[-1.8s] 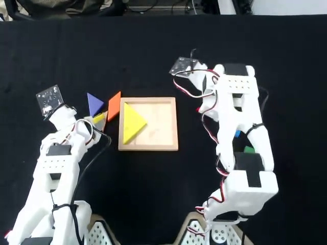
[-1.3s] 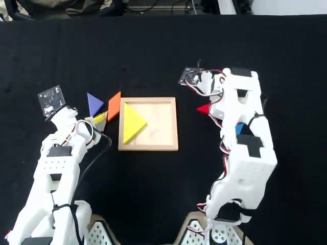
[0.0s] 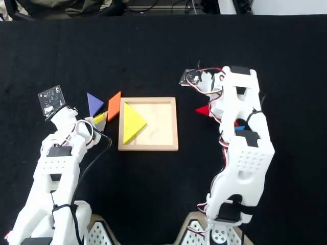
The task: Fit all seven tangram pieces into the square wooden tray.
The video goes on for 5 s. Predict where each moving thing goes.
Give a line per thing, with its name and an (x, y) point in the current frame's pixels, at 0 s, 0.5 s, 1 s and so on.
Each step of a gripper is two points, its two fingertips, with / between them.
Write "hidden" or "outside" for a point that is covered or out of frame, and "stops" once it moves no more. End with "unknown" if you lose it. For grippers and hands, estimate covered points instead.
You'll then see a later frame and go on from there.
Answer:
red large triangle: (220, 110) (220, 112) (223, 111) (197, 103) (188, 115) (178, 127) (172, 134) (172, 134) (168, 135) (158, 137) (149, 138)
right gripper: (217, 108)/(234, 112) (218, 108)/(231, 112) (219, 106)/(234, 110) (194, 98)/(208, 103) (183, 109)/(197, 114) (171, 121)/(186, 125) (179, 119)/(194, 124) (196, 115)/(206, 120) (182, 128)/(189, 131) (171, 128)/(177, 131) (160, 128)/(166, 130)

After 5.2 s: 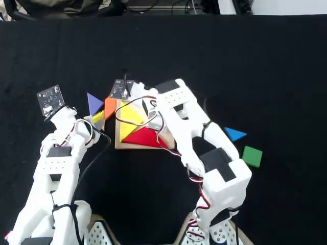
red large triangle: (145, 139) (145, 137) (144, 135) (144, 133) (143, 133) (143, 134) (154, 136) (158, 137) stops
square wooden tray: (145, 122) (144, 122) (144, 121) (144, 120) (144, 120) (145, 121) (154, 123) (158, 124) stops
yellow large triangle: (129, 121) (129, 120) (128, 120) (128, 119) (128, 119) (128, 119) (138, 122) (143, 122) stops
left gripper: (83, 129)/(103, 113) (83, 129)/(103, 113) (83, 129)/(103, 113) (83, 129)/(103, 113) (83, 129)/(103, 113) (83, 129)/(103, 113) (83, 129)/(103, 113) (89, 119)/(112, 106) (100, 104)/(125, 95) (104, 100)/(128, 91) (101, 100)/(125, 91)
right gripper: (155, 128)/(161, 130) (155, 127)/(160, 129) (154, 125)/(160, 128) (155, 125)/(160, 128) (156, 126)/(161, 129) (161, 128)/(167, 130) (172, 126)/(178, 128) (189, 130)/(194, 131) (209, 137)/(215, 137) (213, 138)/(219, 137) (214, 138)/(219, 137)

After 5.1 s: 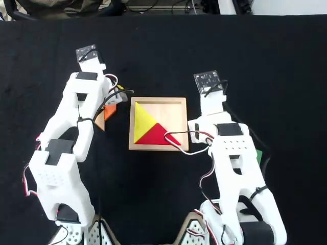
orange parallelogram: (110, 106) (110, 106) (112, 106) (118, 106) (118, 106) (118, 106) (118, 106) (117, 108) (115, 110) (114, 112) (112, 112)
left gripper: (101, 101)/(124, 91) (102, 101)/(124, 92) (104, 101)/(126, 92) (111, 101)/(134, 94) (110, 101)/(136, 94) (108, 103)/(132, 94) (105, 104)/(128, 95) (105, 105)/(127, 95) (105, 106)/(126, 95) (105, 108)/(122, 97) (105, 110)/(113, 104)

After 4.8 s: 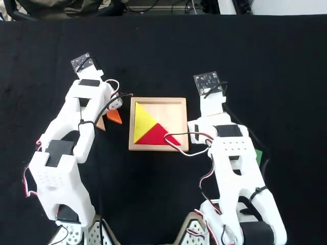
orange parallelogram: (112, 112) (112, 112) (112, 113) (110, 112) (129, 114) (150, 118) (162, 123) (174, 128) (175, 129) stops
left gripper: (105, 110)/(113, 104) (105, 110)/(113, 104) (104, 112)/(114, 105) (102, 112)/(113, 105) (123, 113)/(134, 107) (144, 116)/(157, 113) (156, 120)/(168, 118) (168, 125)/(180, 123) (169, 124)/(182, 122) stops
right gripper: (214, 139)/(219, 138) (214, 139)/(219, 138) (215, 139)/(221, 138) (226, 139)/(232, 139) (243, 140)/(249, 141) (251, 140)/(257, 141) (253, 141)/(259, 142) stops

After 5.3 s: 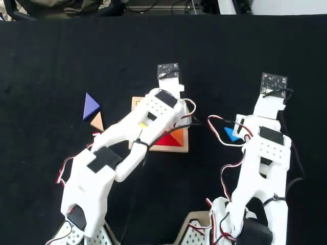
left gripper: (171, 126)/(185, 122) (139, 114)/(158, 109) (108, 102)/(131, 96) (96, 107)/(115, 103) (89, 116)/(103, 114) (73, 109)/(85, 105) (78, 101)/(93, 93) (80, 102)/(97, 92) (81, 105)/(101, 94) (81, 106)/(101, 97) (82, 106)/(101, 100)
right gripper: (255, 141)/(261, 142) (252, 140)/(258, 141) (249, 139)/(255, 140) (245, 140)/(251, 140) (241, 141)/(246, 141) (241, 142)/(246, 142) (236, 141)/(241, 142) stops

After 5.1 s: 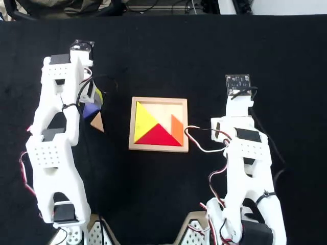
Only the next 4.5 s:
purple medium triangle: (89, 107) (89, 107) (89, 107) (79, 152) (79, 152) (79, 152) (79, 152) (80, 152) (98, 150) (103, 149)
left gripper: (82, 106)/(101, 101) (82, 106)/(101, 100) (82, 107)/(102, 100) (79, 101)/(85, 100) (55, 75)/(62, 72) (36, 108)/(46, 104) (55, 146)/(67, 140) (64, 154)/(77, 145) (86, 148)/(96, 144) (78, 146)/(89, 143)
right gripper: (235, 141)/(240, 141) (235, 141)/(240, 141) (235, 141)/(240, 141) (235, 141)/(240, 141) (235, 141)/(240, 141) (231, 142)/(236, 141) (228, 142)/(234, 141) (228, 142)/(234, 141) (228, 142)/(234, 141) (219, 140)/(224, 139)

